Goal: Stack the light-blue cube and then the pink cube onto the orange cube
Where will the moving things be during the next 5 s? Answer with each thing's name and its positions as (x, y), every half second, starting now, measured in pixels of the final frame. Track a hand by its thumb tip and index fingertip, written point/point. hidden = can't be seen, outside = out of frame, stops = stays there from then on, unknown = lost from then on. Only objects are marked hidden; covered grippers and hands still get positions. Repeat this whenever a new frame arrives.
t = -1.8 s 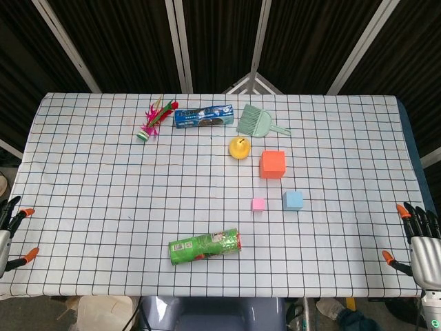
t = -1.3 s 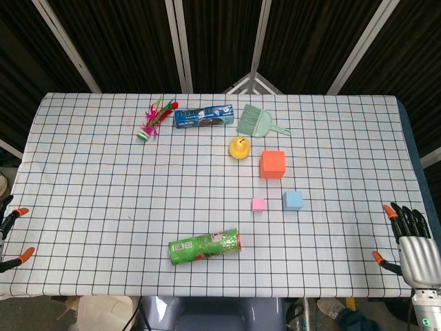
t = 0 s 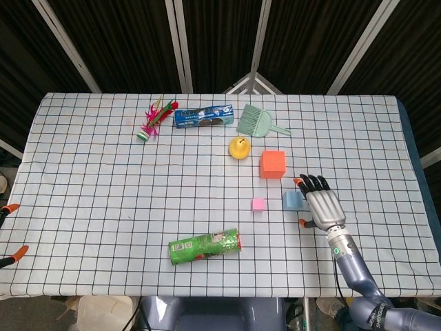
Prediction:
light-blue cube: (293, 201) (293, 201) (293, 203) (294, 202) (294, 202) (291, 196) (285, 171) (271, 163) (261, 160) (263, 157) (267, 157)
right robot hand: (299, 220)/(294, 179) (298, 217)/(293, 186) (294, 216)/(290, 191) (292, 212)/(290, 190) (293, 209)/(291, 190) (290, 204)/(288, 185) (284, 179)/(282, 159) (269, 172)/(266, 152) (259, 168)/(255, 149) (260, 165)/(257, 146) (265, 165)/(262, 146)

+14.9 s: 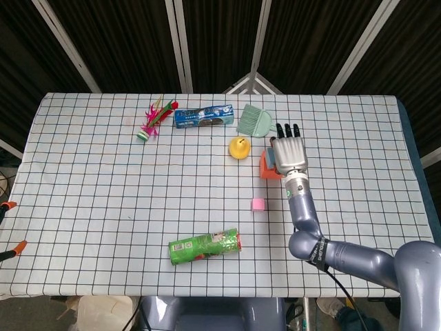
right robot hand: (276, 167)/(272, 146) (276, 168)/(272, 147) (276, 168)/(272, 147) (276, 168)/(273, 147) (277, 169)/(273, 144) (277, 171)/(272, 138) (284, 173)/(281, 130) (317, 201)/(315, 159) (302, 237)/(298, 203) (276, 234)/(272, 202) (266, 228)/(263, 197)

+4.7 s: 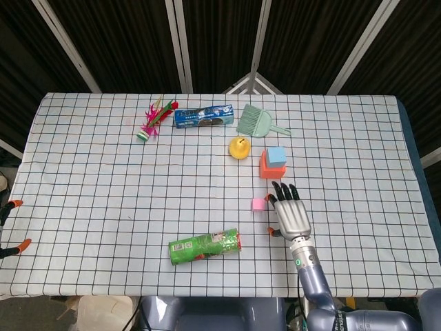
pink cube: (258, 205) (258, 205) (258, 205) (258, 205) (258, 205) (258, 205) (258, 205) (257, 206) (258, 206) (266, 206) (274, 189)
right robot hand: (269, 230)/(266, 199) (264, 227)/(261, 196) (260, 225)/(257, 194) (257, 224)/(254, 194) (257, 221)/(255, 195) (257, 219)/(255, 197) (256, 216)/(255, 197) (255, 214)/(255, 199) (256, 213)/(256, 199) (263, 213)/(264, 199) (272, 197)/(274, 180)

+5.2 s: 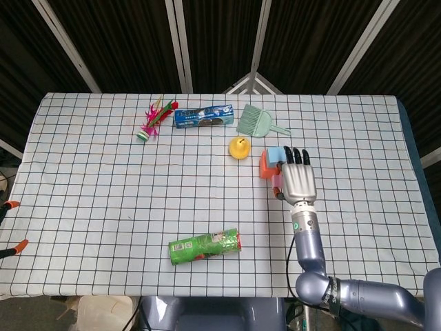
pink cube: (278, 181) (274, 162) (275, 150) (276, 146) (279, 147) (278, 149) (279, 149) (278, 149) (278, 149) (269, 151) (269, 149)
left robot hand: (28, 240)/(19, 203) (26, 239)/(17, 202) (22, 238)/(12, 201) (19, 238)/(8, 201) stops
right robot hand: (276, 189)/(278, 172) (271, 170)/(271, 155) (272, 158)/(271, 141) (273, 154)/(271, 137) (277, 156)/(274, 139) (276, 158)/(274, 141) (277, 158)/(275, 141) (276, 157)/(274, 141) (276, 157)/(274, 142) (267, 159)/(266, 144) (266, 157)/(266, 142)

